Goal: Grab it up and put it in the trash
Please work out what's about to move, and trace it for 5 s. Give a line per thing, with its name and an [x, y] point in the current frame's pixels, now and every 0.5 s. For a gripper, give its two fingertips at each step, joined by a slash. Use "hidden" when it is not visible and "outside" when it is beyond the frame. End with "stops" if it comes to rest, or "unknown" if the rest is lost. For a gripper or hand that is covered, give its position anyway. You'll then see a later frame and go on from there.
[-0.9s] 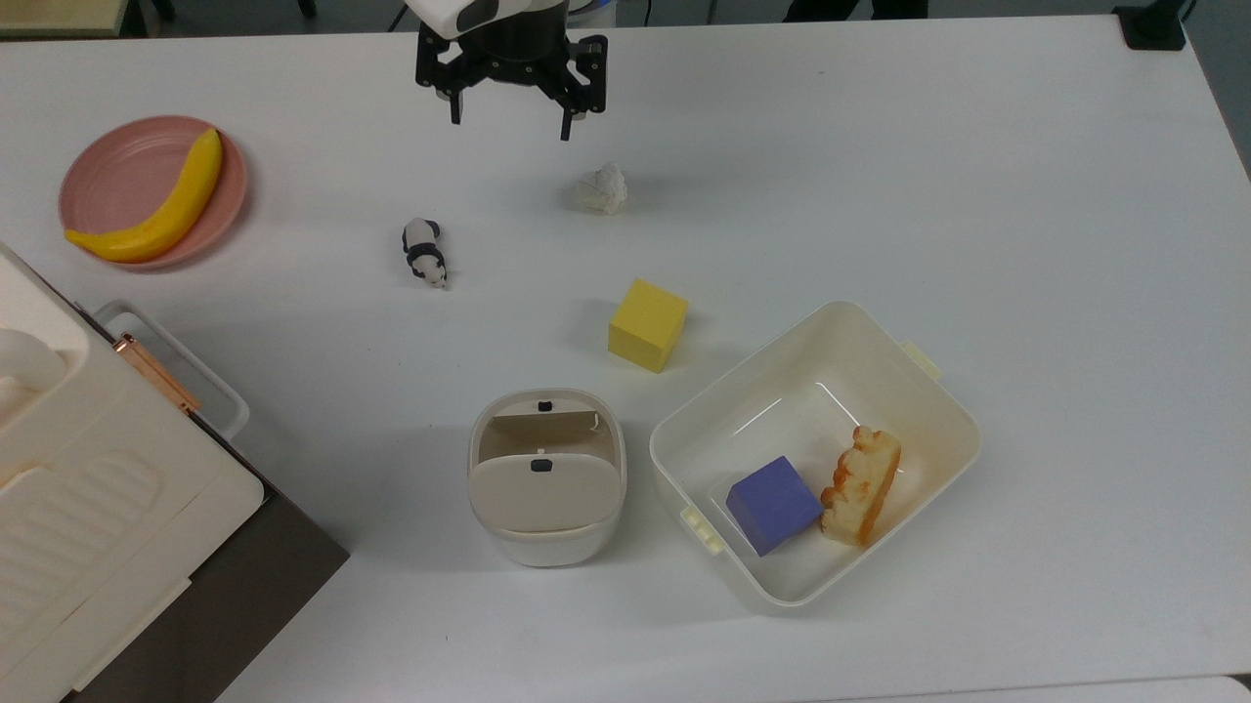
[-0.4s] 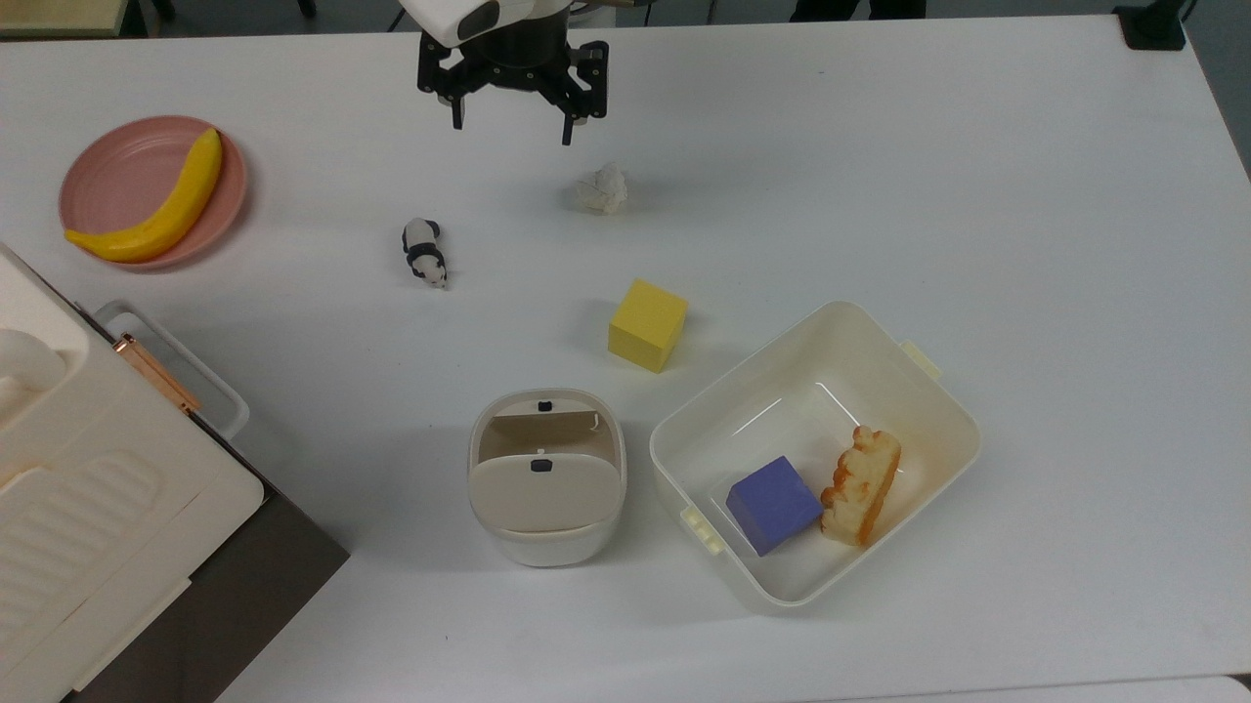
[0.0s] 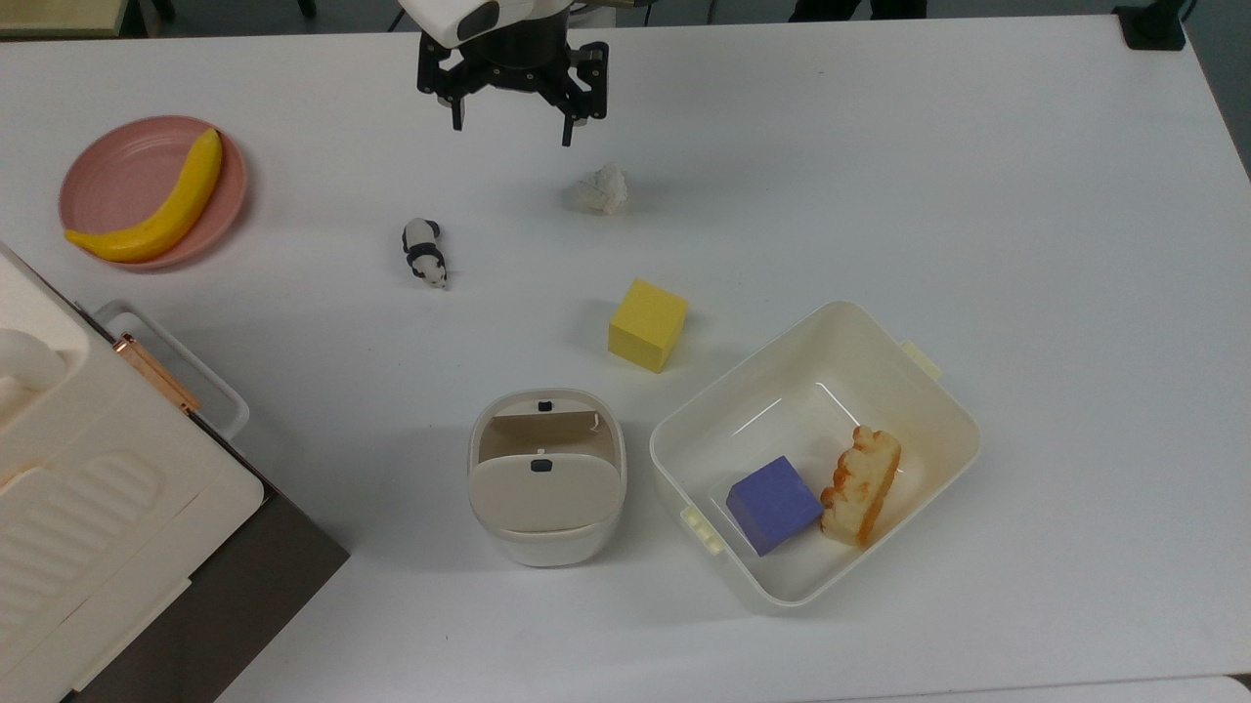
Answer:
crumpled white paper ball: [604, 189] [604, 189] [604, 189] [604, 189] [604, 193] [610, 283] [610, 287] [610, 287] [610, 289] [605, 282] [592, 263]
gripper: [464, 124]/[562, 138] [470, 139]/[567, 151] [523, 160]/[610, 160] [566, 181]/[640, 173] [580, 186]/[620, 180] [608, 201]/[612, 200] [576, 224]/[631, 214] [565, 256]/[641, 233] [582, 281]/[633, 262] [600, 267]/[610, 263] [587, 240]/[597, 237]

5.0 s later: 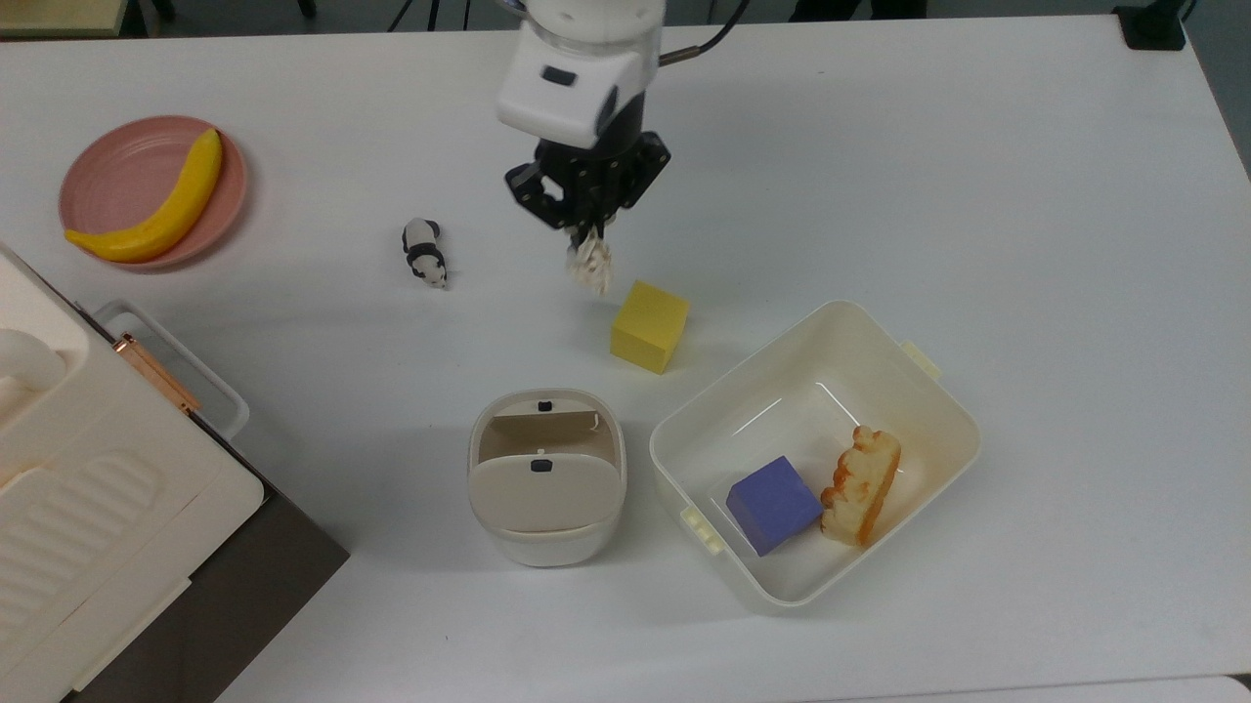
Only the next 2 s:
crumpled white paper ball: [590, 262] [573, 382] hidden hidden hidden
gripper: [583, 248]/[592, 245] [573, 373]/[583, 372] [515, 382]/[602, 382] [505, 332]/[608, 339] [502, 177]/[604, 189]

